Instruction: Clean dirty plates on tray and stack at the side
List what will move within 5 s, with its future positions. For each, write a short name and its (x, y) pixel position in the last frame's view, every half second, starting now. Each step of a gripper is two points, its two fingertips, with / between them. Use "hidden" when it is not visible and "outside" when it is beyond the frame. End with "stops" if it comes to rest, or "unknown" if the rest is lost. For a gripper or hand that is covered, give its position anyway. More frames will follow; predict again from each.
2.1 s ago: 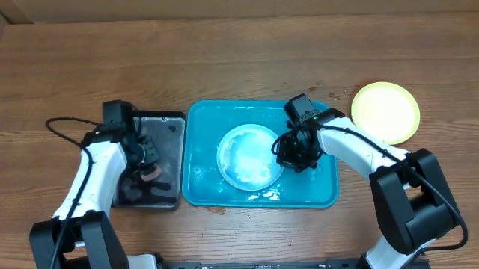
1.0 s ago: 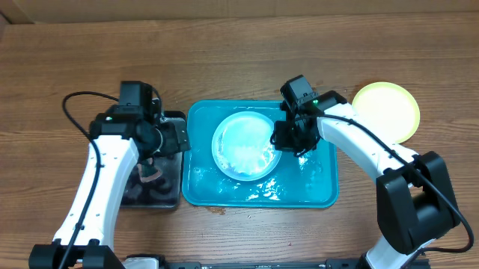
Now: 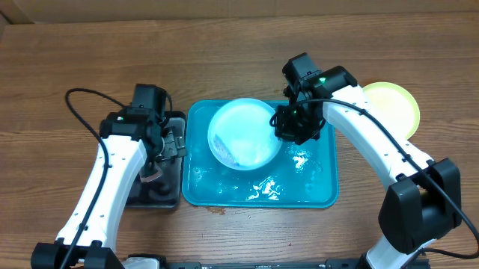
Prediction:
light blue plate: (245, 134) (236, 128) (246, 143) (286, 145) (279, 126) (274, 114) (278, 120) (281, 116) (283, 108) (285, 101) (278, 112)
robot's left gripper: (138, 159)/(176, 149) (123, 170)/(160, 155) (123, 173)/(160, 157) (125, 171)/(161, 155) (126, 170)/(162, 154) (126, 170)/(162, 154) (126, 169)/(162, 153) stops
robot's right gripper: (281, 139)/(281, 139) (267, 141)/(267, 141) (280, 159)/(280, 159) (318, 156)/(318, 156) (312, 129)/(312, 129) (306, 114)/(307, 114) (310, 111)/(310, 111) (304, 112)/(305, 112) (299, 104)/(299, 104) (301, 96)/(301, 96) (274, 110)/(274, 110)

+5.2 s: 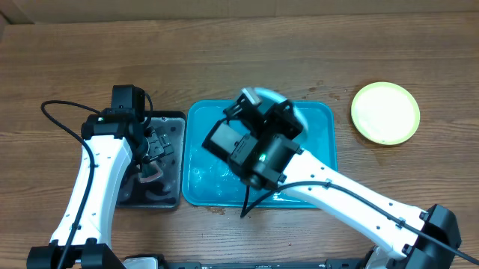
light blue plate: (275, 117) (274, 114) (268, 118) (362, 90) (400, 101) (395, 107) (385, 110) (379, 111) stops
robot's right gripper: (292, 104)/(293, 104) (292, 108)/(292, 108) (292, 118)/(292, 118) (391, 102)/(391, 102) (426, 131)/(426, 131) (409, 134)/(409, 134) (401, 137)/(402, 139) (397, 120)/(419, 142) (352, 88)/(390, 101) (318, 93)/(361, 94) (325, 90)/(371, 91)

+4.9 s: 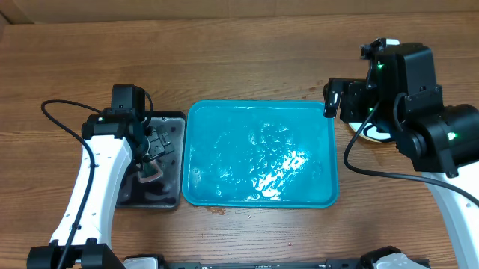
robot's right gripper: (325, 91)/(371, 92) (322, 92)/(367, 92) (318, 104)/(361, 103) (315, 95)/(359, 94) (322, 75)/(367, 74) (379, 112)/(422, 112) (367, 137)/(402, 132) (357, 147)/(390, 141) (344, 151)/(376, 146) (333, 158)/(366, 149) (332, 159)/(366, 149)

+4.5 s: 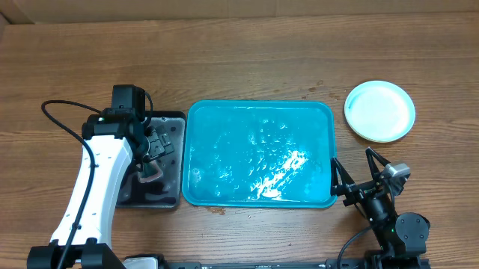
robot's left gripper: (127, 164)/(163, 148) (127, 164)/(163, 148) (127, 164)/(163, 148) (127, 165)/(163, 149) (127, 164)/(163, 148) (124, 164)/(160, 148) (108, 133)/(151, 122) (107, 119)/(162, 132) (133, 139)/(182, 155) (141, 144)/(187, 159) (153, 151)/(192, 162)

